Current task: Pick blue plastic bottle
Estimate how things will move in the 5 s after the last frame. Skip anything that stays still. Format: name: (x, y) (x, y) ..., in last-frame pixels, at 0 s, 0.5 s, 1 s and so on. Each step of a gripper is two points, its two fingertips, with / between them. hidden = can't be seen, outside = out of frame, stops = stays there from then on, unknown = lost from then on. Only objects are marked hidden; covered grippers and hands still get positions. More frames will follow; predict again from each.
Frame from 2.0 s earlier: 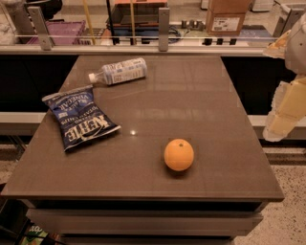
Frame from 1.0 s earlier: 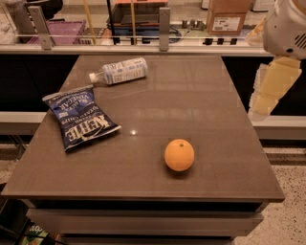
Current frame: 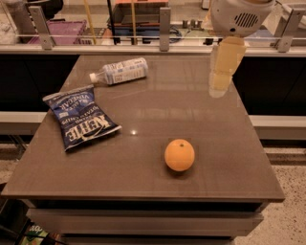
robot gripper: (217, 95)/(214, 76) (202, 92)/(199, 74) (191, 90)/(188, 73) (183, 88)/(180, 71) (176, 84)/(172, 68) (170, 79)/(166, 64) (164, 74)/(159, 59) (157, 74)/(152, 59) (151, 73)/(146, 59) (144, 73)/(138, 60) (139, 76)/(133, 62)

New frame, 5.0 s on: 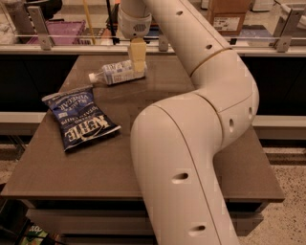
clear plastic bottle with blue label: (120, 72) (120, 72) (120, 72) (120, 72) (120, 72) (120, 72) (120, 73) (120, 74) (119, 71) (119, 71) (122, 65)
robot gripper: (139, 76)/(133, 62) (136, 80)/(130, 65) (134, 85)/(128, 70) (132, 89)/(126, 72) (131, 90)/(124, 73) (128, 90)/(122, 73) (123, 88)/(119, 74) (123, 87)/(119, 74) (120, 84)/(118, 72) (120, 83)/(118, 71) (124, 77)/(121, 66)

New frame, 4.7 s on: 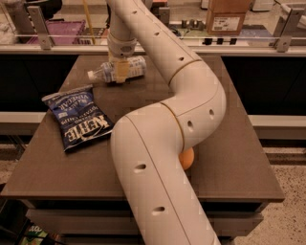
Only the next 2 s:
clear plastic bottle with blue label: (119, 70) (123, 63) (128, 55) (133, 47) (138, 39)
robot gripper: (120, 82)/(118, 70) (125, 75)/(122, 64) (129, 68)/(126, 57) (134, 61)/(131, 50) (138, 54)/(135, 44)

